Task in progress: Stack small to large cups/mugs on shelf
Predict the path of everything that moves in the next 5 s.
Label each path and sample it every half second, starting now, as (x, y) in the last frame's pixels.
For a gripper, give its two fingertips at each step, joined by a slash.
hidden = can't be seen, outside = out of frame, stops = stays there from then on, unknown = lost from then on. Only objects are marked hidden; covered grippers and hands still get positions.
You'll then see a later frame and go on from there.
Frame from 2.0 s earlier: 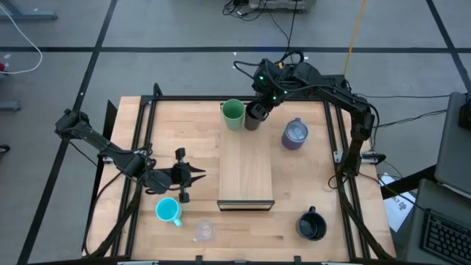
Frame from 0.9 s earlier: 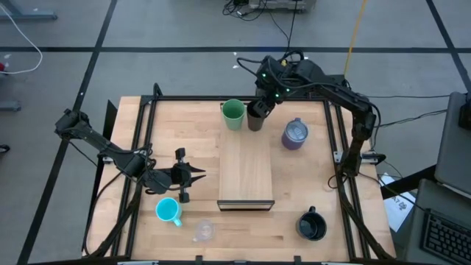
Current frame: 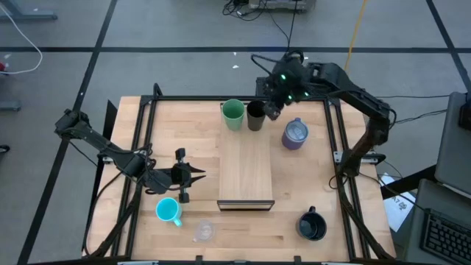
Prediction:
robot's left gripper: (205, 172)/(206, 175) (205, 174)/(205, 177) (205, 174)/(205, 178) (205, 174)/(205, 177) (205, 170)/(206, 174) (205, 168)/(206, 172) (206, 162)/(207, 166) (206, 156)/(207, 159) (205, 156)/(206, 159) (205, 158)/(206, 162) (205, 160)/(206, 164)
robot's right gripper: (264, 105)/(268, 100) (268, 143)/(271, 135) (265, 177)/(268, 169) (265, 184)/(268, 176) (274, 177)/(276, 169) (285, 158)/(287, 151) (291, 136)/(295, 131) (292, 124)/(296, 122) (289, 123)/(294, 120) (288, 113)/(293, 110) (287, 118)/(292, 115)

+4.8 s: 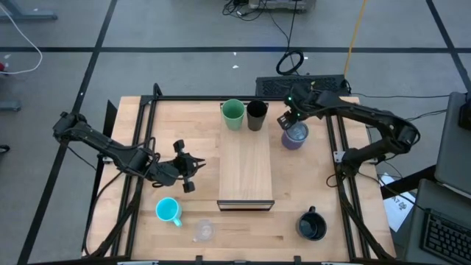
robot's right gripper: (286, 116)/(291, 113) (289, 121)/(294, 117) (290, 117)/(295, 114) (289, 118)/(294, 115) (292, 122)/(297, 118) (289, 123)/(295, 120) (295, 145)/(299, 140) (291, 125)/(297, 122) (290, 117)/(294, 114) stops

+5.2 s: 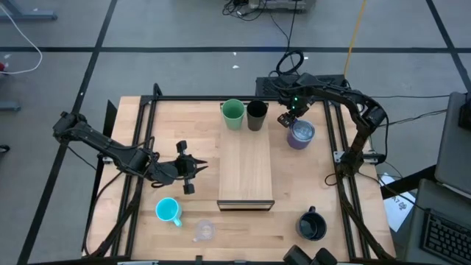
purple lidded mug: (300, 134) (301, 135) (303, 134) (306, 135) (309, 137) (312, 142) (309, 151) (299, 157) (285, 162) (269, 163) (261, 166)
robot's left gripper: (207, 162)/(208, 166) (207, 162)/(208, 166) (207, 162)/(208, 166) (207, 162)/(208, 166) (207, 162)/(208, 166) (208, 162)/(209, 166) (211, 162)/(212, 165) (213, 157)/(214, 165) (215, 153)/(218, 162) (229, 151)/(232, 163) (237, 148)/(240, 163)
robot's right gripper: (291, 123)/(297, 117) (292, 123)/(297, 119) (294, 123)/(297, 121) (296, 125)/(299, 122) (299, 124)/(302, 121) (302, 130)/(305, 127) (301, 139)/(304, 137) (292, 146)/(294, 143) (276, 152)/(277, 148) (266, 153)/(266, 148) (257, 157)/(257, 152)

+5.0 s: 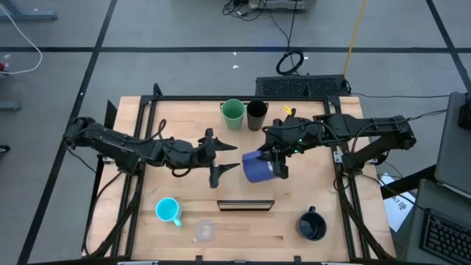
purple lidded mug: (261, 166) (255, 167) (254, 167) (249, 165) (242, 162) (236, 158) (231, 155) (230, 154) (235, 159) (239, 164) (240, 166)
robot's left gripper: (237, 148)/(240, 163) (245, 153)/(245, 165) (245, 157)/(245, 162) (240, 157)/(241, 163) (221, 150)/(221, 156) (200, 145)/(200, 151) (199, 144)/(198, 151) (215, 153)/(214, 159) (217, 155)/(217, 160) (221, 160)/(221, 165) (224, 162)/(224, 168)
robot's right gripper: (257, 157)/(257, 152) (252, 159)/(252, 154) (251, 159)/(251, 153) (250, 159)/(250, 151) (260, 153)/(260, 142) (257, 169)/(256, 159) (257, 166)/(257, 156) (262, 164)/(262, 155) (255, 167)/(256, 157) (253, 170)/(254, 158) (253, 172)/(254, 160)

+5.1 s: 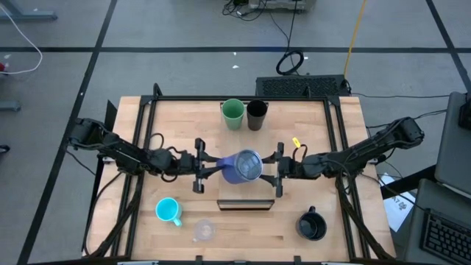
purple lidded mug: (241, 166) (237, 160) (227, 151) (232, 146) (233, 144) stops
robot's left gripper: (225, 162)/(225, 168) (221, 155)/(222, 160) (209, 147)/(210, 152) (215, 142)/(216, 147) (216, 139)/(217, 144) (218, 141)/(219, 147) (219, 141)/(220, 147) (218, 141)/(220, 148) (216, 143)/(217, 149) (211, 143)/(212, 149) (206, 150)/(206, 157)

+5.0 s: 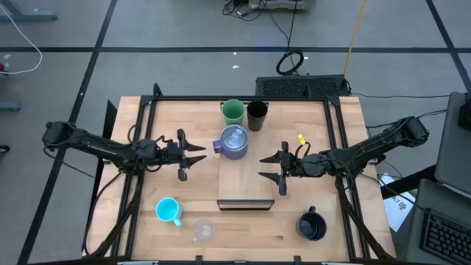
robot's left gripper: (206, 150)/(206, 157) (198, 157)/(198, 164) (192, 165)/(191, 172) (187, 168)/(187, 176) (184, 174)/(183, 181) (185, 182)/(184, 190) (182, 186)/(181, 193) (178, 189)/(176, 196) (174, 187)/(172, 194) (175, 187)/(173, 194) (177, 185)/(176, 193)
robot's right gripper: (258, 172)/(259, 161) (258, 169)/(260, 159) (258, 169)/(260, 160) (258, 168)/(260, 157) (259, 176)/(260, 165) (260, 178)/(262, 167) (261, 179)/(262, 167) (261, 179)/(262, 167) (261, 179)/(262, 168) (263, 180)/(264, 169) (270, 195)/(272, 183)

